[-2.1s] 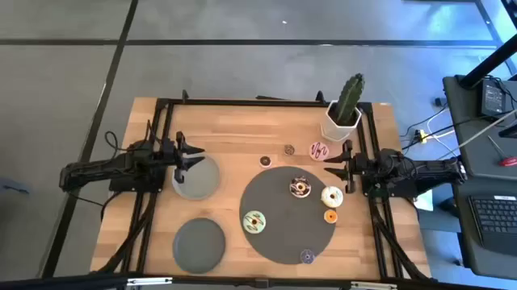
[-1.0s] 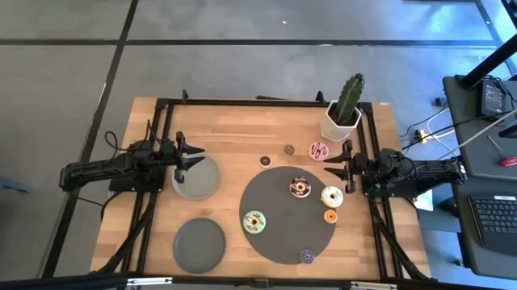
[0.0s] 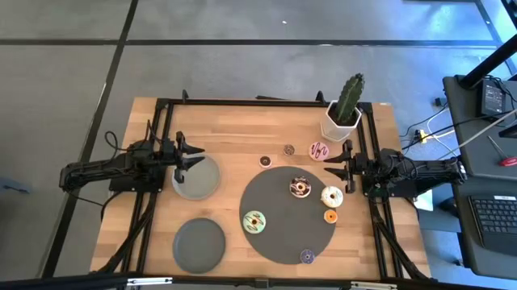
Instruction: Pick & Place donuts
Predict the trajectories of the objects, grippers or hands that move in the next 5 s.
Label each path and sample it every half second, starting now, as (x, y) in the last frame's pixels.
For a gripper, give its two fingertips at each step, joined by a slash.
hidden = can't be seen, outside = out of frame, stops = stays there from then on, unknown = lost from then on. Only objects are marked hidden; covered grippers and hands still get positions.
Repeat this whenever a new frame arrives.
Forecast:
robot's left gripper: (205, 151)/(205, 158) (205, 151)/(205, 158) (205, 151)/(205, 158) (205, 151)/(205, 158) (205, 151)/(205, 158) (204, 149)/(204, 155) (202, 142)/(202, 147) (200, 136)/(201, 140) (205, 151)/(204, 156) (205, 150)/(205, 155) (206, 153)/(205, 161)

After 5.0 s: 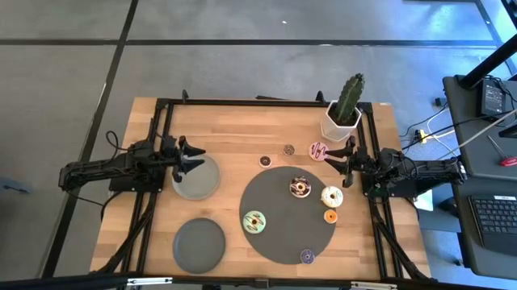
small pink donut with chocolate top: (265, 162) (265, 162) (265, 162) (265, 162) (265, 162) (266, 162) (265, 160) (248, 161) (217, 167) (203, 169) (195, 170)
robot's left gripper: (206, 153)/(205, 161) (207, 144)/(208, 151) (236, 139)/(239, 147) (261, 150)/(264, 158) (262, 153)/(265, 160) (261, 155)/(264, 161) (263, 157)/(264, 159) (247, 152)/(247, 152) (214, 164)/(214, 164) (198, 167)/(198, 168) (192, 168)/(193, 168)

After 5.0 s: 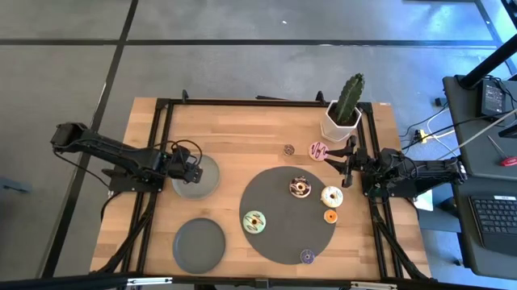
green iced donut: (254, 222) (254, 222) (254, 222) (254, 222) (254, 222) (254, 223) (254, 224) (240, 224) (210, 226) (202, 229) (200, 229)
robot's left gripper: (192, 168)/(193, 168) (191, 167)/(195, 169) (206, 160)/(211, 164) (245, 190)/(245, 197) (258, 211)/(258, 218) (255, 215)/(255, 221) (254, 217)/(254, 219) (245, 217)/(245, 217) (204, 222)/(205, 222) (199, 224)/(199, 225) (198, 223)/(199, 225)

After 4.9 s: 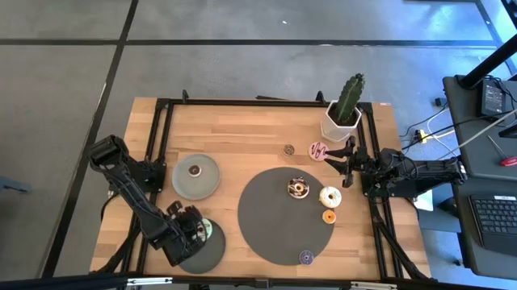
small brown sprinkled donut: (288, 150) (288, 150) (288, 150) (288, 150) (288, 150) (288, 150) (288, 150) (288, 149) (270, 170) (250, 200) (247, 208)
robot's left gripper: (198, 224)/(199, 226) (195, 218)/(198, 223) (204, 203)/(208, 209) (217, 182)/(221, 187) (247, 178)/(248, 183) (250, 178)/(251, 182) (251, 179)/(251, 183) (249, 180)/(249, 183) (230, 168)/(231, 171) (226, 163)/(227, 167) (226, 164)/(227, 167)
robot's right gripper: (324, 159)/(325, 153) (324, 159)/(325, 153) (325, 158)/(325, 152) (325, 158)/(326, 152) (308, 147)/(312, 142) (292, 147)/(295, 142) (289, 150)/(292, 146) (290, 148)/(290, 148) (270, 168)/(270, 168) (250, 202)/(250, 202) (246, 209)/(246, 209)

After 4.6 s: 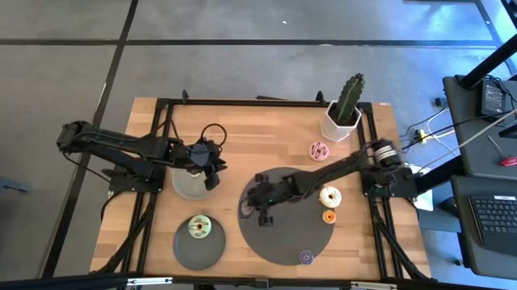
robot's left gripper: (226, 163)/(227, 167) (226, 164)/(227, 167) (226, 164)/(227, 167) (236, 182)/(236, 186) (248, 204)/(248, 208) (249, 207)/(249, 211) (249, 205)/(249, 209) (249, 205)/(248, 211) (248, 205)/(247, 207) (248, 206)/(247, 208) (244, 202)/(244, 202)
robot's right gripper: (248, 205)/(248, 205) (246, 209)/(246, 208) (247, 211)/(247, 206) (263, 206)/(263, 199) (286, 181)/(289, 174) (290, 179)/(292, 173) stops

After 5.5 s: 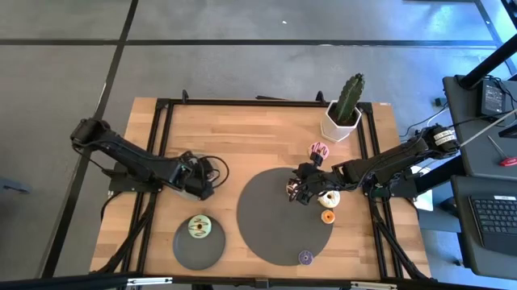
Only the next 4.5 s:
robot's left gripper: (208, 173)/(208, 173) (204, 172)/(204, 172) (206, 173)/(206, 173) (205, 172)/(205, 172) (205, 173)/(205, 173) (205, 171)/(206, 174) (228, 176)/(230, 180) (238, 177)/(239, 181) stops
robot's right gripper: (291, 179)/(293, 172) (290, 179)/(293, 172) (290, 179)/(293, 172) (290, 179)/(293, 172) (290, 179)/(293, 172) (290, 179)/(293, 172) (293, 194)/(294, 187) (300, 187)/(303, 181) (301, 187)/(303, 184) (296, 183)/(296, 183)

